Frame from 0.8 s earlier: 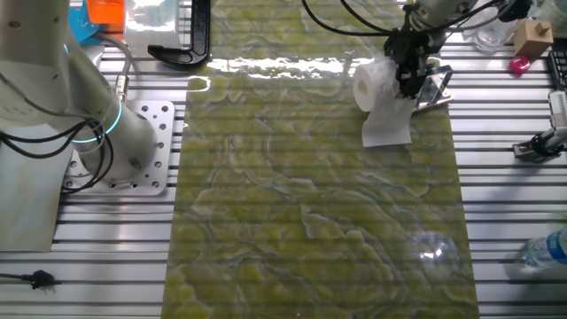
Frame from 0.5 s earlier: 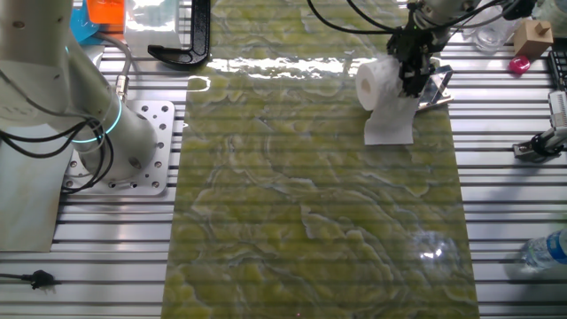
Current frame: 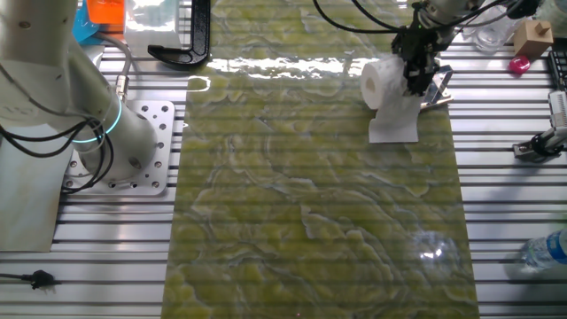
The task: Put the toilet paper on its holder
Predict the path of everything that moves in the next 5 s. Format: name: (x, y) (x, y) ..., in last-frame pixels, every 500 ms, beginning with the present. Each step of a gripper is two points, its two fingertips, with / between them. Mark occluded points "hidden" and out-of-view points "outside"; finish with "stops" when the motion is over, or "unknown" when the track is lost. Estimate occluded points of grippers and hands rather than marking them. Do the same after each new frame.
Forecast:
white toilet paper roll: (393, 86) (400, 85) (407, 83) (414, 82) (419, 81) (424, 80) (427, 80) stops
gripper: (395, 67)/(406, 95) (399, 65)/(411, 93) (406, 63)/(418, 90) (415, 64)/(428, 92) (420, 62)/(433, 90) (424, 61)/(437, 89) (429, 60)/(442, 88) (428, 62)/(441, 89) (427, 60)/(442, 89) (428, 54)/(446, 90) (430, 49)/(449, 87)

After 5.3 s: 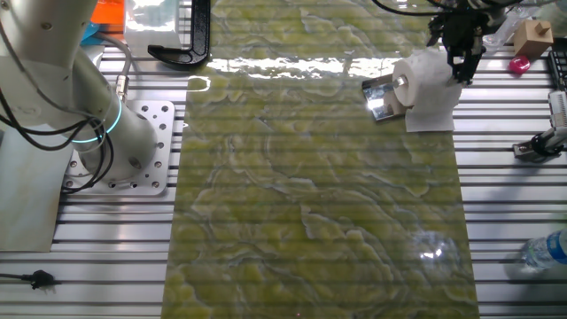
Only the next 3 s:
gripper: (429, 47)/(448, 85) (416, 54)/(437, 93) (400, 69)/(416, 101) (366, 83)/(376, 108) (356, 94)/(358, 101) (357, 97)/(357, 97) (354, 99)/(354, 99)

